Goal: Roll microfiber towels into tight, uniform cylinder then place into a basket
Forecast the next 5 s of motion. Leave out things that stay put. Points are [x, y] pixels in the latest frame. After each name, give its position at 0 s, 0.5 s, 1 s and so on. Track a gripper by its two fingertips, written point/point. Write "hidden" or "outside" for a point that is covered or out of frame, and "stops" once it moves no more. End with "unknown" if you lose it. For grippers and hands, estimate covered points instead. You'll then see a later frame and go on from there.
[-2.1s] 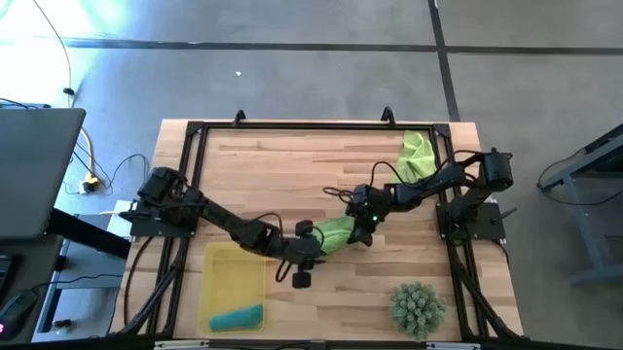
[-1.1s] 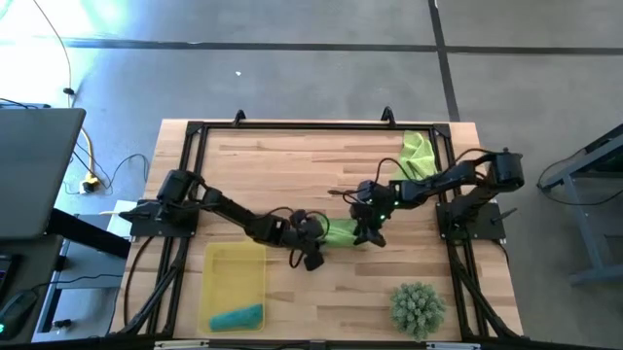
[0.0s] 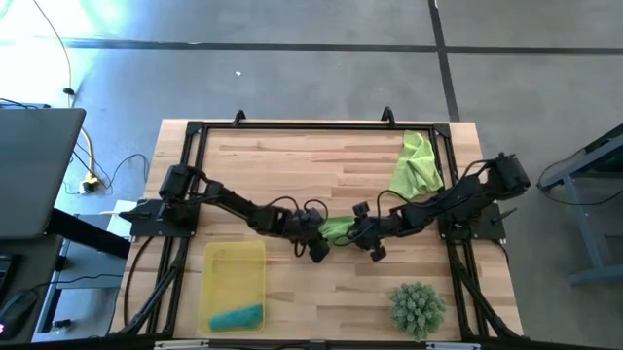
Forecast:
robot's left gripper: [322, 240]/[324, 242] [321, 229]/[323, 236] [331, 238]/[331, 248] [329, 232]/[330, 241] [322, 238]/[324, 246] [323, 238]/[326, 245] [325, 237]/[328, 244] [326, 229]/[326, 239] [334, 238]/[334, 248] stops
robot's right gripper: [354, 239]/[350, 228] [354, 237]/[354, 233] [353, 241]/[353, 240] [355, 246]/[355, 245] [360, 245]/[356, 234] [355, 245]/[351, 232] [357, 245]/[355, 233] [356, 240]/[356, 237] [352, 246]/[352, 243] stops

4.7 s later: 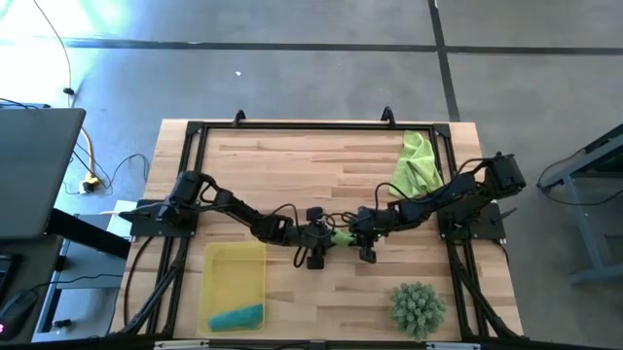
green microfiber towel: [340, 238] [338, 240] [337, 242] [329, 246] [296, 256] [262, 266] [235, 271] [219, 274] [214, 288] [214, 301] [210, 302]
yellow plastic basket: [234, 287] [234, 287] [234, 287] [232, 287] [225, 288] [218, 288] [213, 289] [209, 290] stops
teal rolled towel: [237, 318] [237, 318] [237, 318] [235, 318] [230, 318] [224, 319] [220, 319] [217, 320] [216, 321] [214, 322] [210, 323]
robot's left gripper: [335, 233]/[336, 242] [329, 239]/[330, 241] [330, 244]/[330, 244] [324, 245]/[324, 246] [271, 267]/[272, 268] [236, 273]/[237, 274] [236, 269]/[236, 270] [207, 272]/[207, 273] [214, 284]/[214, 285] [209, 300]/[210, 303] [210, 294]/[214, 304]
robot's right gripper: [350, 244]/[350, 242] [350, 244]/[350, 236] [361, 222]/[362, 213] [367, 214]/[369, 204] [366, 211]/[368, 202] [364, 210]/[366, 200] stops

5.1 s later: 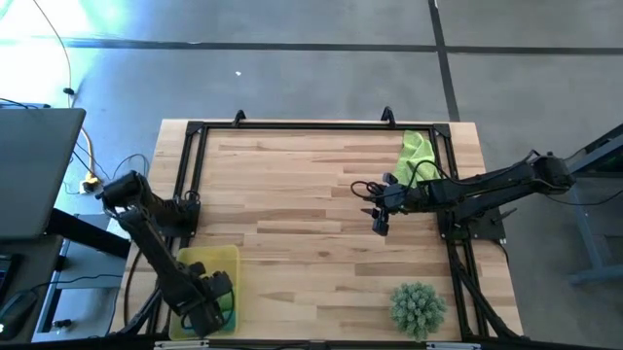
pale lime microfiber towel: [416, 168] [416, 168] [416, 168] [416, 168] [416, 168] [416, 168] [416, 168] [416, 168] [415, 168] [404, 172] [385, 179]
robot's left gripper: [208, 296]/[212, 306] [240, 276]/[244, 286] [296, 201]/[303, 208] [310, 180]/[315, 189] [309, 155]/[316, 163] [317, 176]/[322, 184] [328, 204]/[332, 213] [329, 210]/[332, 221] [329, 209]/[332, 219] [327, 221]/[330, 231] [326, 224]/[329, 234]
robot's right gripper: [361, 209]/[363, 200] [362, 210]/[363, 200] [362, 210]/[363, 201] [362, 210]/[363, 201] [357, 200]/[358, 191] [363, 204]/[362, 195] [366, 201]/[368, 193] [389, 188]/[395, 183] [395, 191]/[401, 186] [378, 198]/[383, 192] [348, 209]/[349, 203]

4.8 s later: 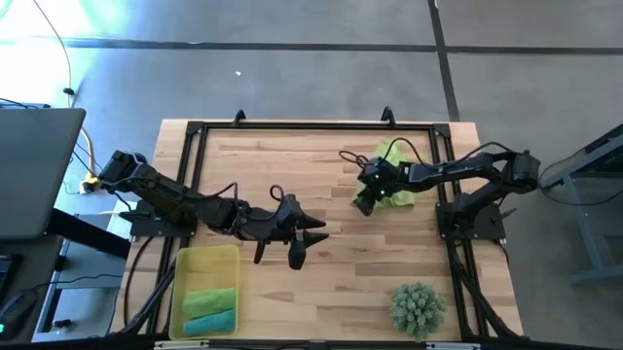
pale lime microfiber towel: [386, 179] [385, 179] [387, 176] [387, 176] [384, 177] [364, 187] [363, 188] [362, 193] [362, 201] [361, 209] [355, 211]
robot's left gripper: [326, 224]/[329, 234] [326, 224]/[329, 235] [330, 213]/[333, 224] [334, 197]/[337, 207] [341, 204]/[345, 212] [339, 204]/[341, 214] [336, 207]/[338, 216] [328, 217]/[330, 226] [326, 238]/[327, 247] [323, 238]/[325, 248] [318, 248]/[318, 257]
robot's right gripper: [353, 202]/[357, 197] [363, 205]/[365, 198] [377, 194]/[381, 187] [376, 192]/[381, 186] [373, 200]/[377, 193] [353, 211]/[355, 203] [348, 214]/[351, 207] [367, 213]/[369, 205] [385, 218]/[387, 210] [386, 237]/[386, 229] [396, 233]/[395, 225]

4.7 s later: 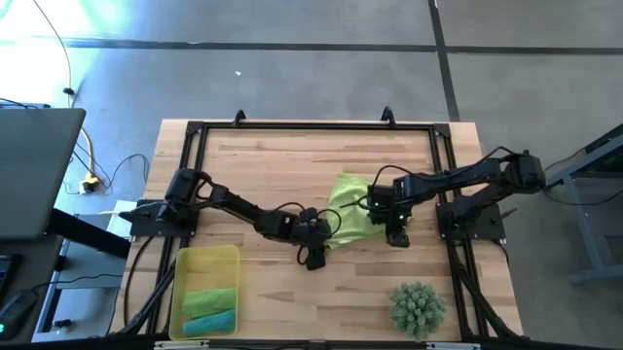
pale lime microfiber towel: [361, 210] [351, 211] [342, 212] stops
robot's left gripper: [323, 238]/[325, 247] [312, 247]/[312, 256] [290, 235]/[290, 245] [291, 235]/[291, 244] [291, 236]/[291, 245] [291, 237]/[291, 246] [292, 235]/[292, 244] [292, 235]/[292, 244] [292, 235]/[292, 245] [296, 251]/[294, 261] [303, 253]/[301, 263]
robot's right gripper: [387, 243]/[386, 235] [392, 226]/[393, 218] [379, 209]/[381, 201] [363, 197]/[367, 189] [372, 208]/[376, 201] [362, 182]/[367, 175] [361, 227]/[363, 220] [372, 239]/[373, 231] [389, 266]/[388, 260] [382, 253]/[380, 244] [390, 260]/[385, 251]

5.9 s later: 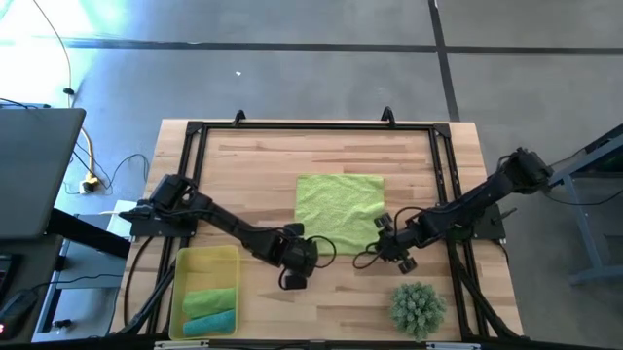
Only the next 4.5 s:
pale lime microfiber towel: [339, 214] [339, 214] [339, 214] [340, 215] [342, 217] [335, 226] [334, 233] [335, 225] [337, 220] [337, 217]
robot's left gripper: [306, 253]/[307, 263] [297, 248]/[297, 258] [295, 252]/[295, 258] [296, 251]/[297, 254] [296, 254]/[296, 256] [297, 269]/[297, 269] [299, 260]/[299, 260] [299, 231]/[299, 231] [300, 218]/[300, 218] [296, 211]/[296, 211]
robot's right gripper: [382, 254]/[377, 245] [373, 251]/[369, 241] [383, 250]/[380, 240] [384, 253]/[380, 244] [383, 249]/[382, 249] [380, 254]/[380, 254] [381, 247]/[381, 247] [375, 223]/[375, 223] [373, 208]/[373, 208] [370, 201]/[370, 201]

